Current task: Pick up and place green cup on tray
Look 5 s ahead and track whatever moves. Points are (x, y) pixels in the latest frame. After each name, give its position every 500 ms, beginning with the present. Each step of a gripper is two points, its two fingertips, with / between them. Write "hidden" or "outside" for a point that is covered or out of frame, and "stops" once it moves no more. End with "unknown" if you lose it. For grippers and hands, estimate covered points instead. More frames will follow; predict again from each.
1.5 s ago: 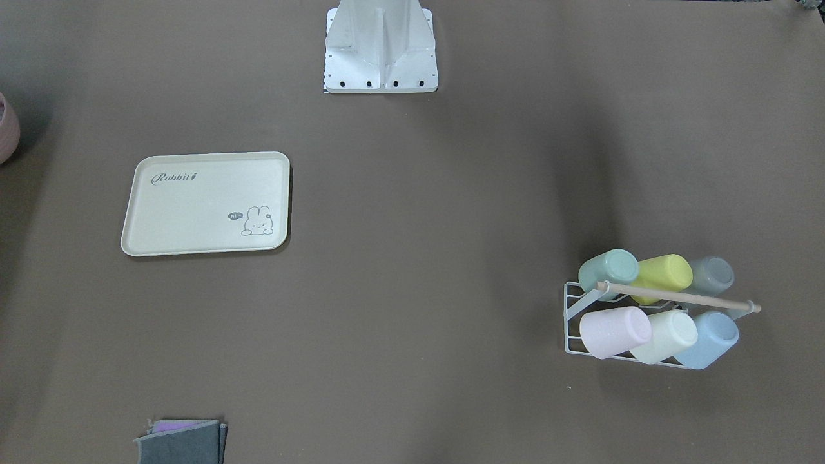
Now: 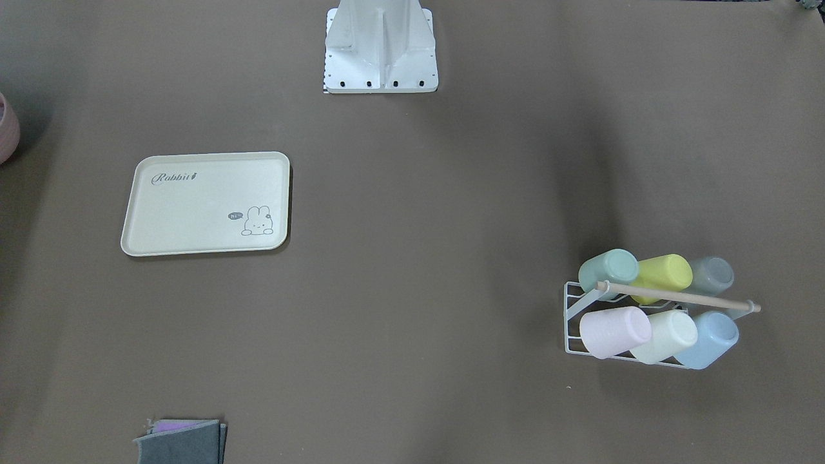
robot's left gripper: outside outside outside outside outside outside outside (823, 179)/(779, 190) (679, 179)/(632, 184) (603, 174)/(551, 163) (557, 176)/(511, 153)
robot's right gripper: outside outside outside outside outside (55, 208)/(10, 214) (121, 209)/(83, 216) (141, 207)/(107, 214) (140, 209)/(120, 213) (140, 209)/(125, 213) (139, 211)/(130, 213)

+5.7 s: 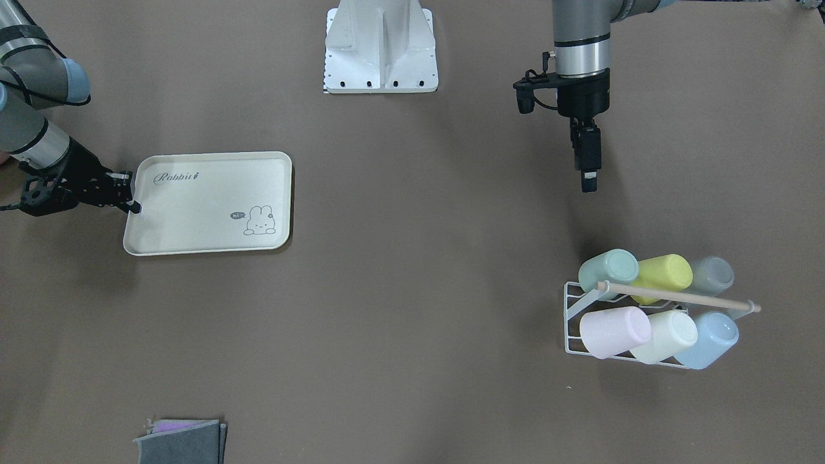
white rabbit tray: (210, 202) (212, 199) (255, 200) (303, 201) (344, 210) (374, 227) (389, 232) (398, 233) (397, 229) stops
robot's left gripper: (588, 192)/(581, 172) (599, 214)/(617, 198) (591, 220)/(621, 205) (587, 231)/(620, 215) (573, 245)/(608, 228) (580, 252)/(617, 235) (582, 268)/(618, 249) (587, 285)/(624, 265) (593, 300)/(631, 280) (604, 306)/(643, 285) (605, 308)/(645, 286)
robot's right gripper: (139, 211)/(133, 213) (138, 210)/(136, 210) (146, 205)/(144, 205) (207, 208)/(205, 209) (265, 210)/(263, 211) (294, 232)/(292, 233) (314, 243)/(312, 243) (320, 239)/(318, 239) (317, 236)/(315, 236) stops

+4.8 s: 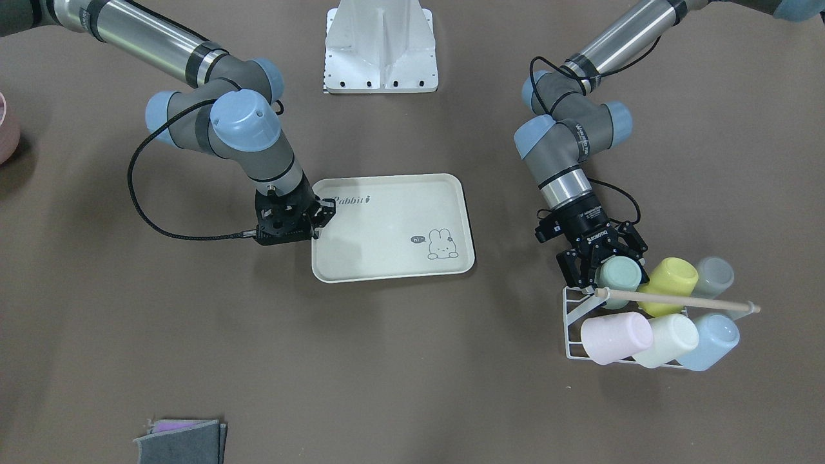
green cup: (617, 281) (620, 283) (622, 283) (625, 281) (627, 278) (627, 275) (620, 272) (618, 264) (615, 256) (592, 242) (561, 225)
robot's left gripper: (605, 307)/(645, 286) (604, 310)/(644, 288) (610, 311)/(643, 294) (618, 310)/(649, 294) (619, 306)/(653, 291) (618, 300)/(651, 287) (608, 296)/(641, 283) (609, 289)/(643, 278) (605, 275)/(640, 268) (609, 247)/(645, 244) (579, 231)/(603, 239)
robot's right gripper: (314, 237)/(312, 237) (313, 238)/(311, 238) (311, 238)/(309, 238) (310, 240)/(304, 240) (282, 252)/(269, 252) (193, 276)/(158, 276) (56, 284)/outside outside outside outside outside

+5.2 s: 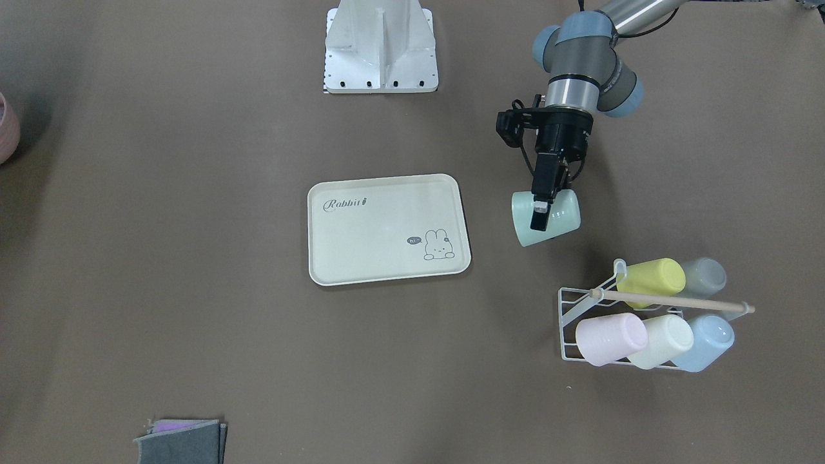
green cup: (545, 217) (483, 219) (421, 221) (384, 220) (373, 218) (361, 215) stops
robot's left gripper: (538, 233)/(547, 240) (463, 244)/(450, 233) (417, 249)/(398, 228) (371, 249)/(353, 224) (357, 236)/(340, 209) (361, 239)/(344, 213) (358, 243)/(340, 216) stops

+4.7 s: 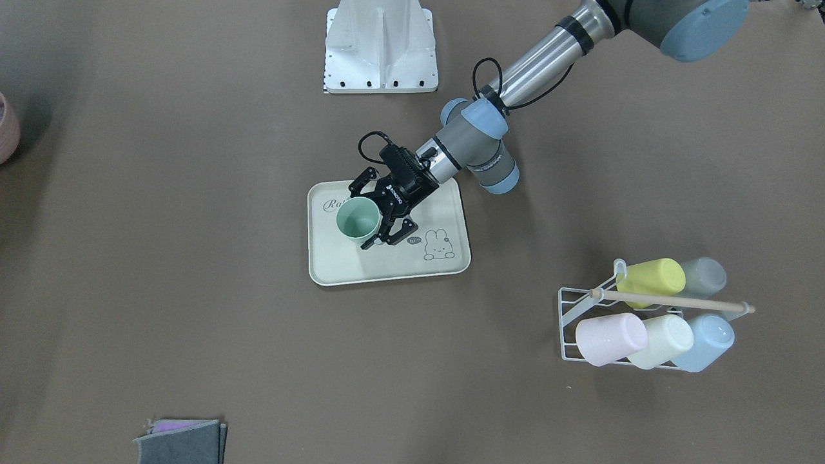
robot's left gripper: (360, 248)/(340, 218) (361, 248)/(340, 217) (363, 249)/(339, 213) (353, 240)/(328, 201) (321, 230)/(292, 188) (302, 247)/(266, 206) (446, 328)/(389, 293) (681, 344)/(606, 322) outside/(766, 273) outside/(809, 209) outside

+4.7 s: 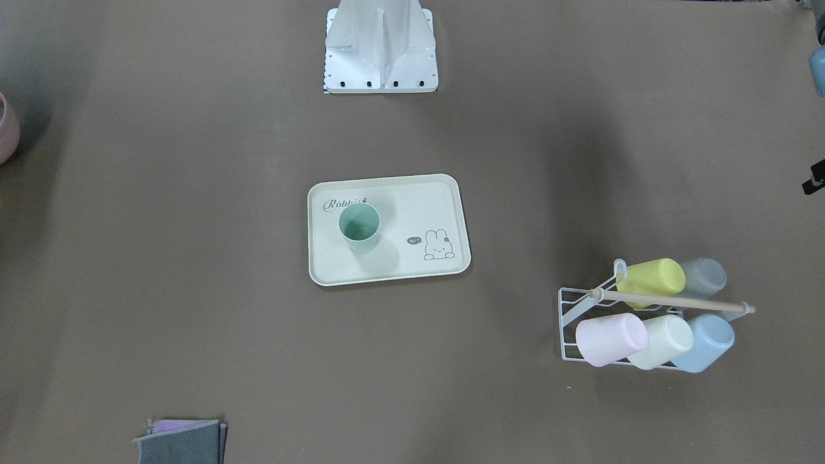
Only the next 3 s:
robot's left gripper: outside/(808, 192) outside outside outside outside outside outside

